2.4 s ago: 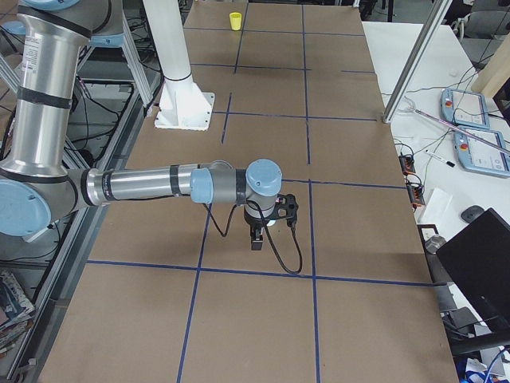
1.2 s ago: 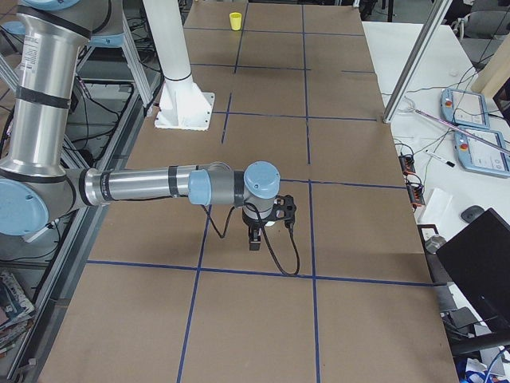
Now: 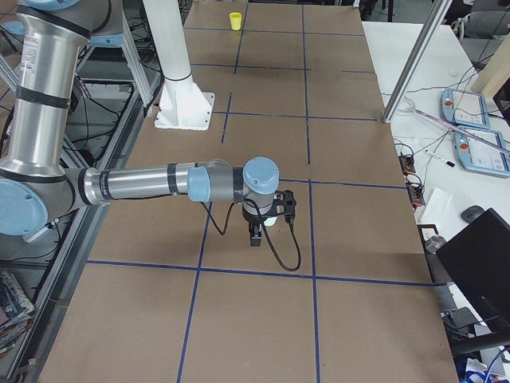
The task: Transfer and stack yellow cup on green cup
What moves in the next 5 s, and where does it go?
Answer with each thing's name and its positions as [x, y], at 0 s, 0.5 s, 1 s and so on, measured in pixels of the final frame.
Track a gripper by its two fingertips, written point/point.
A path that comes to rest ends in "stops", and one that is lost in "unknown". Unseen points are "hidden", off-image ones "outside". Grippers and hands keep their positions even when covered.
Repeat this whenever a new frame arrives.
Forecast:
robot's left gripper: [265, 2]/[265, 6] [264, 11]/[267, 16] [263, 17]/[269, 24] [260, 26]/[269, 34] [254, 31]/[266, 36] [238, 25]/[251, 28] [231, 27]/[244, 27] [229, 29]/[242, 28] [225, 30]/[237, 29] stops

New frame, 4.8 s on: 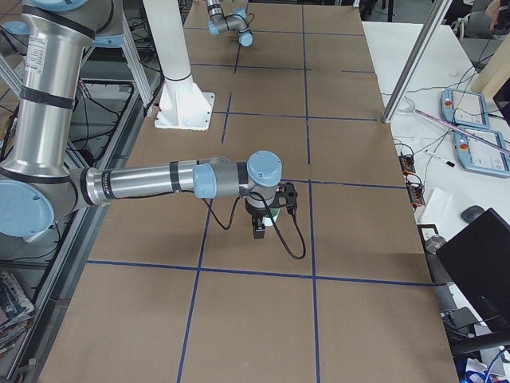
yellow cup: hidden hidden hidden hidden [268, 20] [287, 31] [307, 43] [301, 53] [292, 63] [285, 72] [281, 80]
robot's left gripper: [223, 28]/[235, 28] [222, 27]/[235, 27] [225, 25]/[235, 25] [238, 20]/[247, 22] [261, 25]/[269, 30] [287, 37]/[294, 43] [306, 49]/[309, 57] [308, 57]/[306, 65] [300, 67]/[293, 74] [283, 80]/[273, 86] [280, 89]/[271, 94]
robot's right gripper: [254, 208]/[257, 233] [254, 208]/[257, 233] [254, 208]/[257, 233] [256, 202]/[259, 227] [258, 196]/[262, 222] [261, 194]/[266, 219] [264, 188]/[271, 212] [265, 179]/[274, 201] [276, 150]/[283, 172] [281, 108]/[284, 129] [273, 81]/[274, 101]

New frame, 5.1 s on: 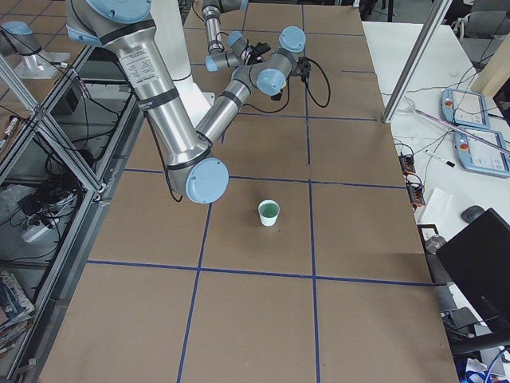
yellow cup: [280, 81] [276, 84] [271, 87] [268, 89] [266, 89] [266, 89] [269, 92] [273, 97] [276, 107] [276, 138] [275, 170]
robot's left gripper: [280, 89]/[271, 94] [280, 89]/[271, 94] [277, 91]/[268, 96] [274, 93]/[264, 99] stops
robot's right gripper: [272, 79]/[273, 99] [274, 79]/[274, 98] [277, 80]/[276, 98] [274, 82]/[274, 101] [270, 86]/[270, 103] [270, 89]/[270, 102] [270, 95]/[270, 97] [271, 96]/[271, 97] [279, 110]/[279, 111] [292, 138]/[292, 139] [283, 171]/[283, 172]

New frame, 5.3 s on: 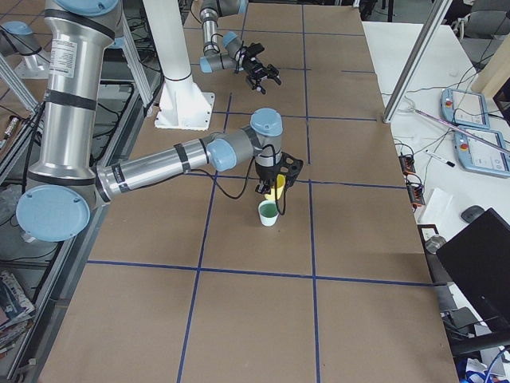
yellow cup: [275, 187] [273, 194] [272, 202] [270, 209] [269, 211] [269, 211] [269, 211] hidden hidden hidden hidden
robot's left gripper: [277, 87]/[262, 96] [276, 88]/[263, 96] [277, 88]/[263, 96] [279, 87]/[265, 95] [294, 83]/[284, 92] [306, 77]/[297, 88] [315, 56]/[310, 65] [319, 26]/[314, 35] [306, 7]/[302, 14] [282, 2]/[281, 8] [272, 2]/[270, 8]
robot's right gripper: [271, 190]/[270, 190] [263, 202]/[262, 203] [263, 204]/[262, 206] [268, 195]/[259, 210] [274, 184]/[262, 204] [279, 186]/[268, 208] [279, 197]/[269, 219] [275, 218]/[270, 243] [268, 226]/[266, 253] stops

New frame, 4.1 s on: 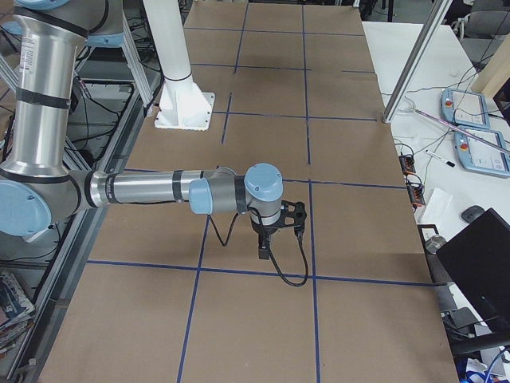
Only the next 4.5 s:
robot's left gripper: [302, 6]/[298, 12] [280, 2]/[278, 8] [271, 2]/[269, 7] [270, 2]/[268, 8] [270, 2]/[268, 8] [268, 2]/[266, 8] [268, 2]/[266, 8] [268, 2]/[266, 8] [269, 2]/[267, 8] [273, 0]/[270, 6]

